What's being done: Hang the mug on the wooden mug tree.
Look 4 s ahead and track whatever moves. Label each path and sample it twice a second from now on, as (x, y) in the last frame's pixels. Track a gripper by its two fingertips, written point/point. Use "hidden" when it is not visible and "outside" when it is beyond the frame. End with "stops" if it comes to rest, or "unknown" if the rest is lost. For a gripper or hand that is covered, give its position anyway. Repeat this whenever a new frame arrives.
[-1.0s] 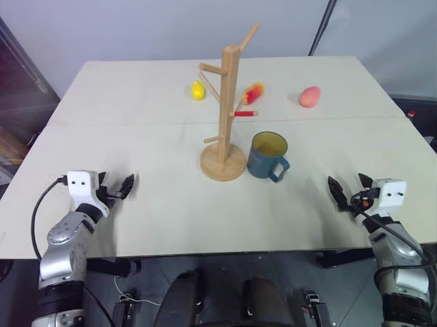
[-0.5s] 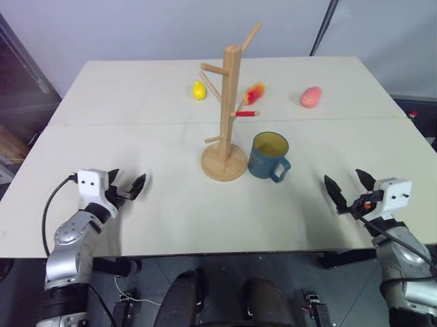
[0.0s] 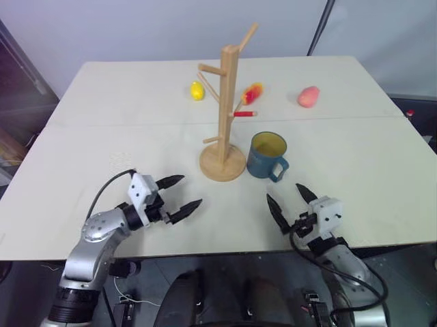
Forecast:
blue mug with yellow interior: (268, 156) (268, 156) (269, 155) (270, 164) (257, 173) (251, 152) (246, 139) stops
left gripper: (184, 176)/(202, 200) (197, 177)/(214, 204) (209, 178)/(225, 208) (212, 178)/(228, 209) (201, 169)/(218, 199) (194, 154)/(211, 183) (191, 145)/(209, 174) (189, 143)/(207, 171) (175, 140)/(196, 161)
right gripper: (267, 193)/(296, 183) (272, 182)/(301, 175) (276, 170)/(307, 166) (283, 168)/(294, 166) (274, 160)/(278, 156) (267, 132)/(270, 127) (263, 116)/(267, 108) (262, 115)/(271, 99) (283, 119)/(298, 100)

